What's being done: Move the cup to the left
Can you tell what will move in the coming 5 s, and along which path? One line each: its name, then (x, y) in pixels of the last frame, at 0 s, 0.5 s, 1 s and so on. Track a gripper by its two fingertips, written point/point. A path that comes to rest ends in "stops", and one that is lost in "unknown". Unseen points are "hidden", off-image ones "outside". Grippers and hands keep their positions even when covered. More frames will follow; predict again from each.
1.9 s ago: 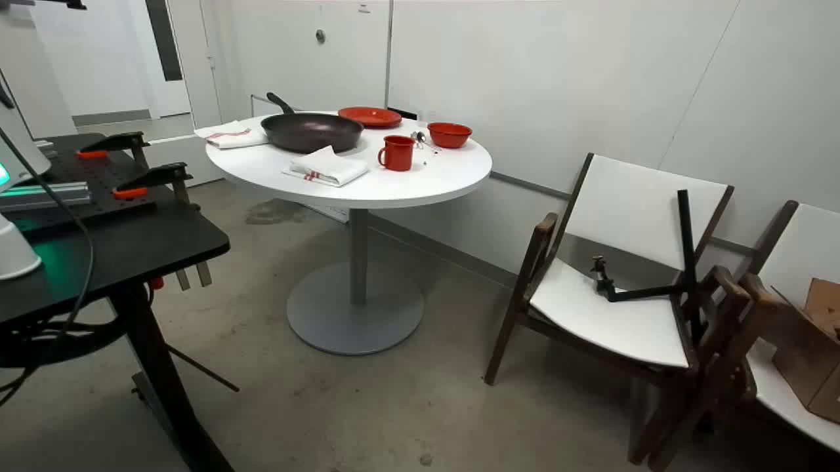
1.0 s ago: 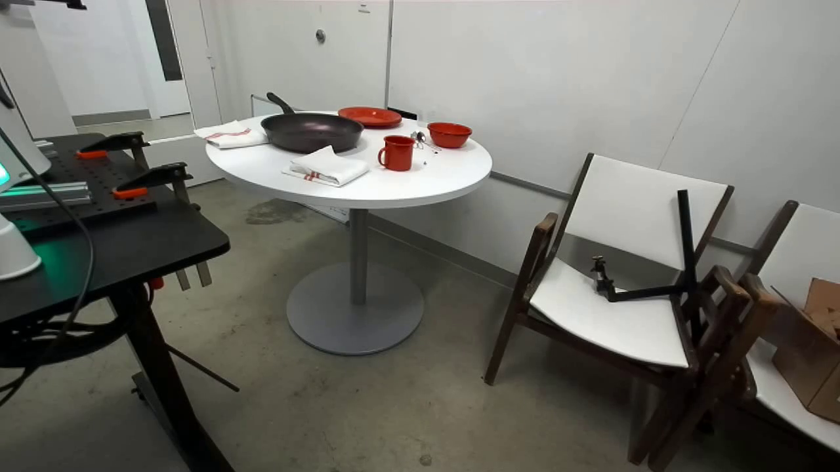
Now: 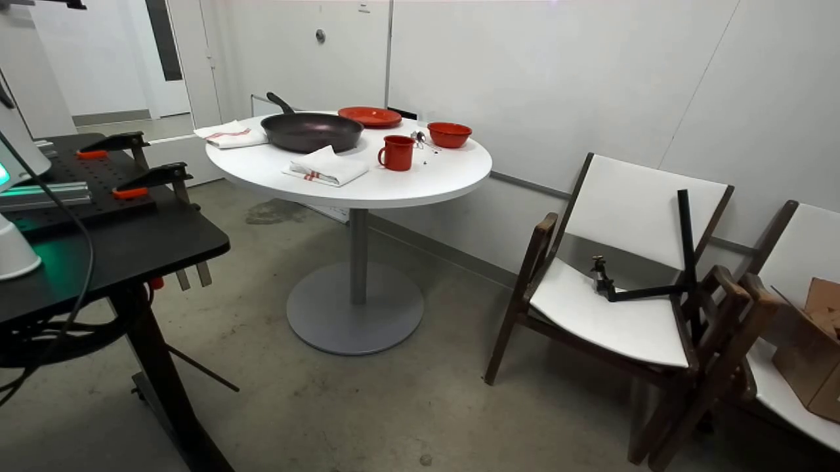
gripper: outside outside outside outside outside (381, 16)/(364, 13) (392, 45)/(375, 39) (397, 72)/(381, 65) (400, 91)/(384, 83) (396, 94)/(381, 86) (396, 106)/(381, 98)

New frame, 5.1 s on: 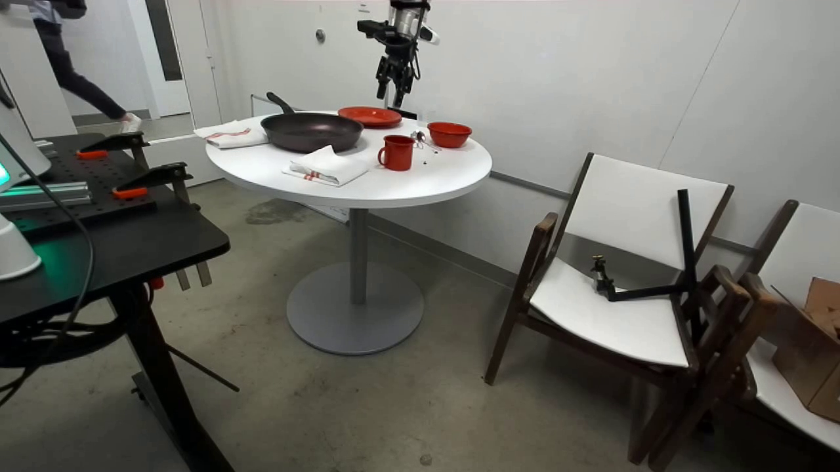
gripper: (396, 109)/(381, 101) (395, 117)/(380, 109) (394, 127)/(377, 118) (391, 141)/(372, 132) (394, 143)/(372, 135) (400, 135)/(376, 132) (404, 139)/(376, 136) (405, 146)/(375, 141) (403, 147)/(373, 143) (397, 152)/(379, 149) (394, 150)/(391, 150)

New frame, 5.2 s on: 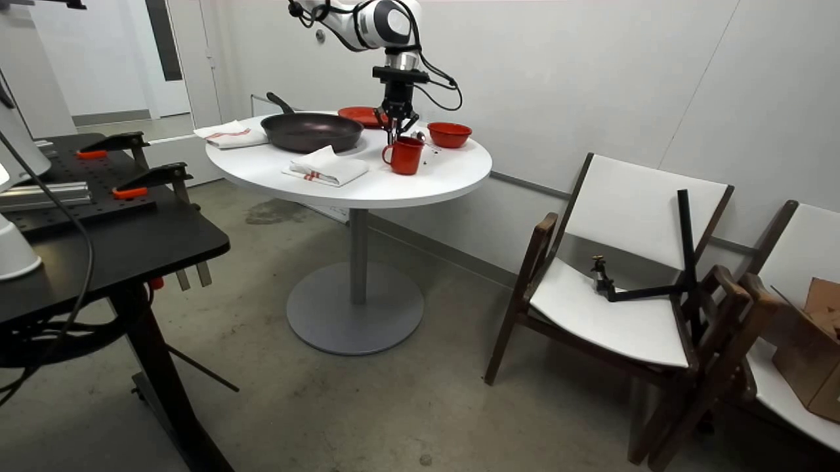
red mug: (404, 156) (404, 146) (398, 139) (392, 134) (391, 145) (385, 147) (377, 147) (369, 147) (344, 137) (318, 126) (295, 117)
gripper: (395, 148)/(392, 148) (395, 139)/(393, 139) (387, 129)/(384, 129) (382, 125)/(380, 125) (383, 137)/(380, 137) (380, 146)/(377, 146) (370, 147)/(368, 147) (359, 143)/(357, 142) (342, 111)/(340, 111) (297, 112)/(295, 112) (284, 114)/(281, 114)

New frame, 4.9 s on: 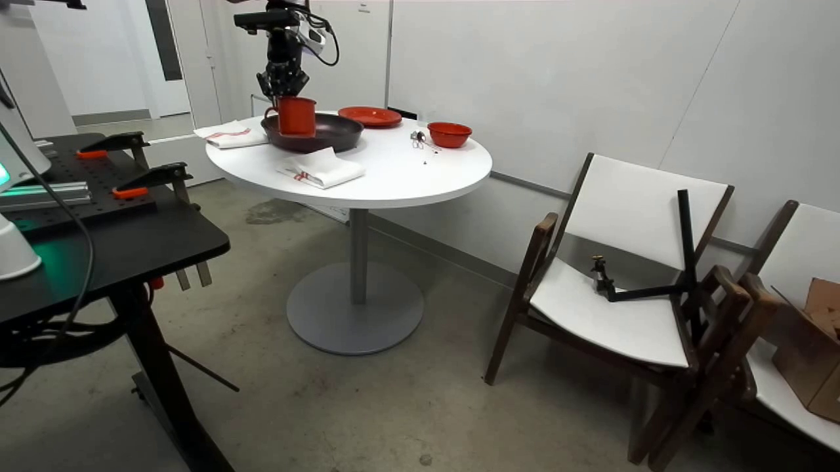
red mug: (295, 117) (291, 116) (286, 115) (282, 114) (279, 119) (275, 123) (256, 125) (239, 113) (248, 100) (253, 102) (257, 104)
gripper: (284, 114)/(281, 115) (282, 108)/(280, 108) (280, 103)/(277, 103) (271, 110)/(268, 110) (267, 118)/(264, 117) (266, 118)/(264, 118) (246, 120)/(242, 119) (228, 109)/(224, 109) (237, 96)/(234, 96) (246, 98)/(243, 98) (247, 100)/(245, 100)

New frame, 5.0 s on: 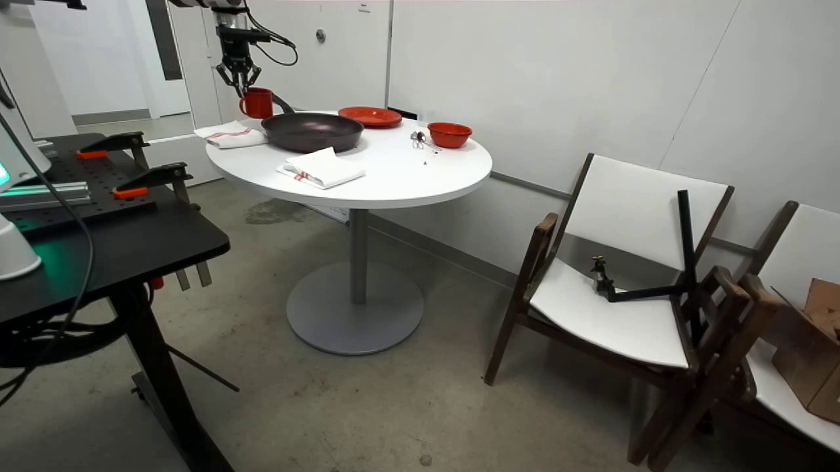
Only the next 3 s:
gripper: (247, 100)/(245, 100) (248, 112)/(246, 112) (249, 113)/(244, 113) (254, 109)/(235, 110) (262, 98)/(234, 98) (273, 84)/(246, 85) (277, 80)/(249, 79)

